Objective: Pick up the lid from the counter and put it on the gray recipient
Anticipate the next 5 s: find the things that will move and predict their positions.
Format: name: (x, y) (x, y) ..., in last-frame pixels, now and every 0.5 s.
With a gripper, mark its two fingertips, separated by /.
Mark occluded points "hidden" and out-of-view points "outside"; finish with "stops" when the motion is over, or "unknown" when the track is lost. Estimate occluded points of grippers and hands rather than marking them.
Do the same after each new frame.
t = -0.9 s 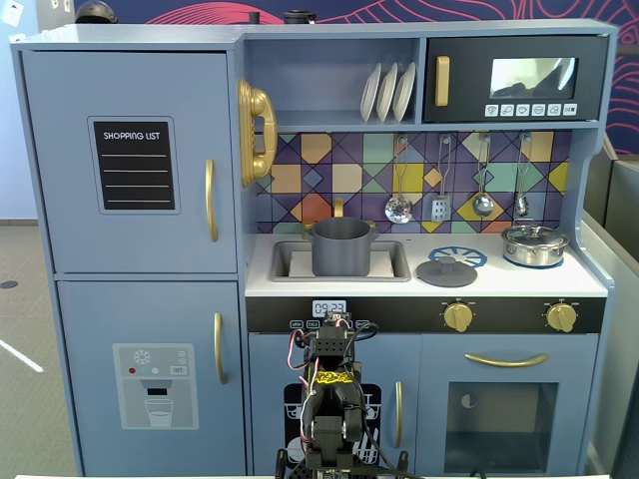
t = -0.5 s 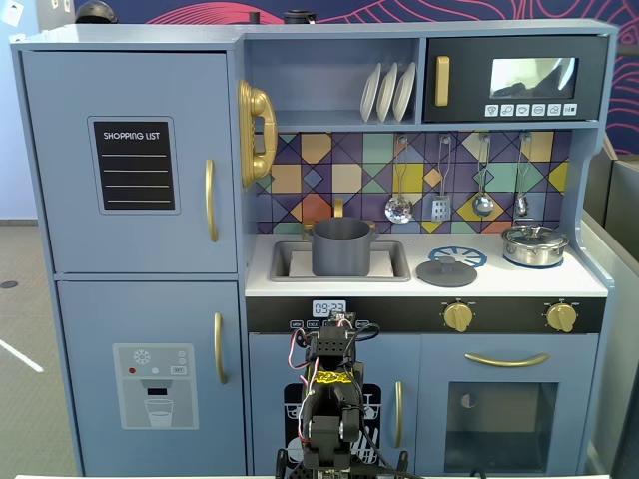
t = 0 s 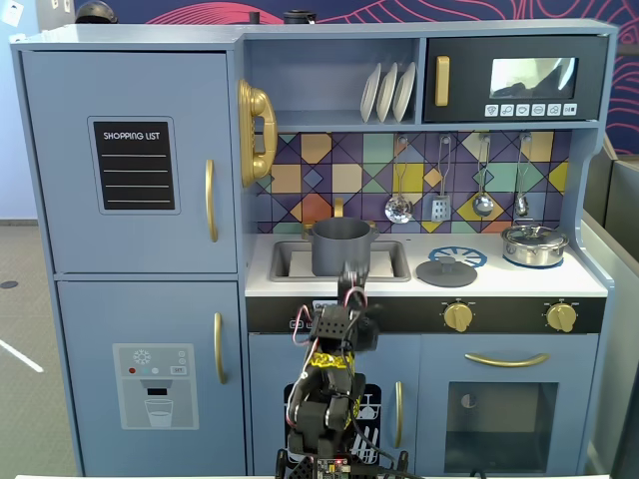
gray pot lid: (446, 272) (446, 272) (446, 272) (446, 272) (446, 272) (447, 272) (448, 273) (450, 273) (438, 248) (411, 220) (371, 208)
black robot gripper: (357, 324)/(368, 324) (382, 281)/(404, 283) (407, 276)/(431, 278) (423, 270)/(449, 272) (432, 265)/(459, 267) (440, 262)/(466, 263) (443, 263)/(462, 263) (445, 263)/(458, 263) (432, 239)/(445, 239) (404, 211)/(417, 211) (364, 198)/(377, 198)

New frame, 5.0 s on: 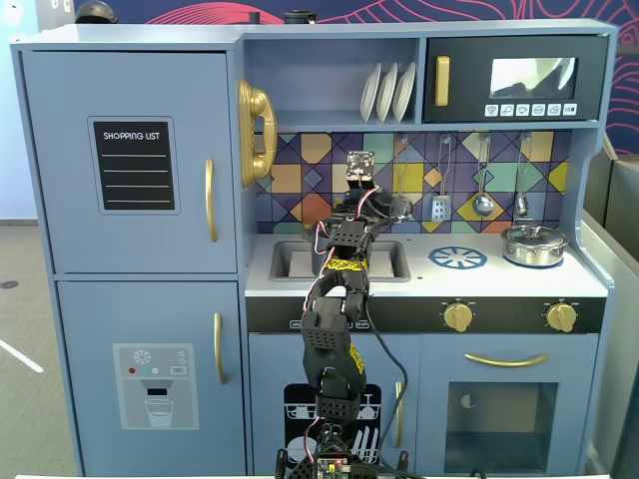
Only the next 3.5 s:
gray pot lid: (371, 208) (347, 210) (341, 213) (341, 221) stops
black robot gripper: (364, 198)/(377, 198) (340, 200)/(353, 200) (335, 203)/(348, 203) (335, 211)/(348, 211) (334, 216)/(350, 216) (332, 216)/(356, 216) (327, 219)/(352, 219) (329, 307)/(349, 307)

